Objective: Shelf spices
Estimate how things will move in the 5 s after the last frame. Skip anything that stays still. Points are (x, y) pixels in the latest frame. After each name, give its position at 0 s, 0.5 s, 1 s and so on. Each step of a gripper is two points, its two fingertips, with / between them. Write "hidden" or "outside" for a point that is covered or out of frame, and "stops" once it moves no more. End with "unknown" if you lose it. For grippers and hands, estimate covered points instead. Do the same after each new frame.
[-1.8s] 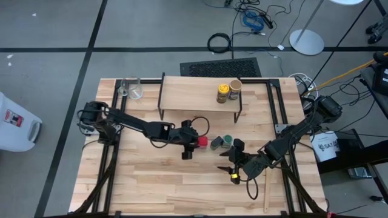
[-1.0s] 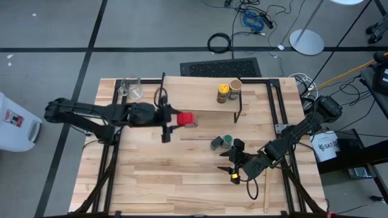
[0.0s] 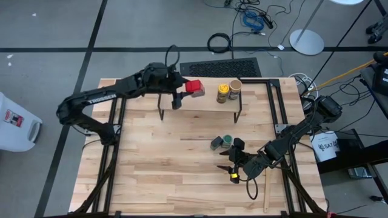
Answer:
red-lidded spice tin: (195, 88) (198, 88) (199, 90) (196, 89) (195, 89) (198, 89) (203, 91) (207, 93) stops
robot's left gripper: (191, 82)/(193, 92) (194, 82)/(195, 92) (195, 84)/(195, 94) (194, 85)/(194, 94) (190, 82)/(191, 92) (196, 85)/(197, 94) (199, 86)/(200, 95) (203, 87)/(204, 96) (204, 85)/(205, 96) (204, 85)/(205, 96) (197, 83)/(199, 95)

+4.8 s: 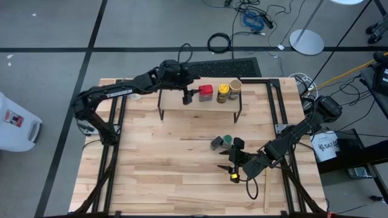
robot's left gripper: (200, 79)/(202, 91) (196, 112)/(196, 124) (207, 128)/(210, 140) (208, 131)/(213, 142) (210, 135)/(215, 146) (205, 138)/(209, 149) (203, 140)/(208, 151) stops
robot's right gripper: (218, 165)/(220, 154) (218, 165)/(220, 154) (224, 163)/(226, 152) (229, 161)/(231, 151) (227, 157)/(230, 147) (228, 148)/(231, 137) (226, 145)/(230, 132) (226, 145)/(228, 132) (224, 147)/(226, 136) (225, 147)/(226, 140) (224, 144)/(226, 137)

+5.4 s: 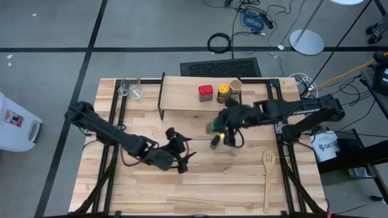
green-lidded spice jar: (213, 127) (194, 102) (191, 89) (195, 88) (194, 90) stops
robot's left gripper: (193, 139)/(197, 152) (181, 134)/(187, 147) (177, 135)/(183, 148) (175, 131)/(182, 143) (175, 131)/(182, 143) (175, 131)/(182, 143) (175, 131)/(182, 143) (175, 131)/(182, 143) (183, 130)/(190, 142) (202, 135)/(208, 147) (206, 135)/(211, 148)
robot's right gripper: (213, 130)/(214, 122) (189, 99)/(190, 89) (190, 91)/(190, 83) (195, 90)/(194, 83) (194, 93)/(194, 85) (193, 96)/(193, 88) (194, 96)/(194, 87) (194, 90)/(194, 79) (208, 121)/(206, 108) (229, 151)/(229, 136) (231, 163)/(233, 151)

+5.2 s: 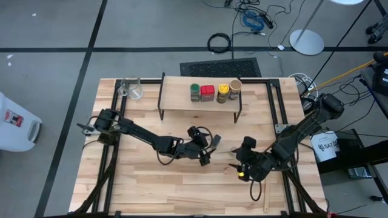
black spice tin: (215, 142) (215, 142) (215, 142) (215, 141) (215, 141) (215, 141) (215, 141) (215, 140) (214, 140) (215, 141) (201, 125)
robot's left gripper: (210, 135)/(215, 149) (209, 132)/(218, 146) (210, 131)/(218, 144) (210, 130)/(218, 143) (210, 133)/(219, 147) (210, 132)/(218, 144) (211, 134)/(219, 144) (210, 132)/(218, 142) (211, 133)/(216, 140) (214, 138)/(217, 143) (207, 132)/(209, 138)

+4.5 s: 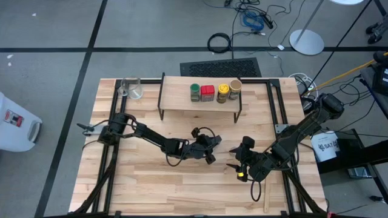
black spice tin: (215, 141) (201, 125) (186, 109) (179, 98) (181, 97) stops
robot's left gripper: (214, 138)/(217, 143) (207, 132)/(209, 138) (178, 99)/(181, 106) (178, 91)/(179, 97) (183, 91)/(183, 97) (181, 94)/(181, 99) (182, 92)/(182, 97) (183, 89)/(184, 97) (183, 87)/(184, 96) (169, 93)/(170, 102) (172, 93)/(173, 99)

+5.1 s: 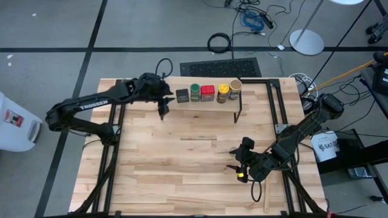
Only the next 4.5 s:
small clear spice jar: (234, 151) (234, 151) (234, 151) (234, 151) hidden hidden hidden hidden (210, 153) (206, 151)
robot's left gripper: (173, 94)/(174, 98) (177, 95)/(178, 98) (171, 103)/(172, 106) (173, 129)/(173, 133) (173, 146)/(174, 150) (176, 149)/(177, 153) (176, 149)/(177, 153) (181, 149)/(183, 155) (192, 140)/(195, 154) (197, 141)/(198, 155)
robot's right gripper: (227, 165)/(230, 153) (227, 165)/(230, 153) (230, 164)/(232, 153) (234, 159)/(239, 145) (232, 156)/(238, 143) (231, 158)/(234, 146) (231, 156)/(234, 149) (227, 158)/(229, 151) (208, 155)/(208, 147) (205, 154)/(205, 146)

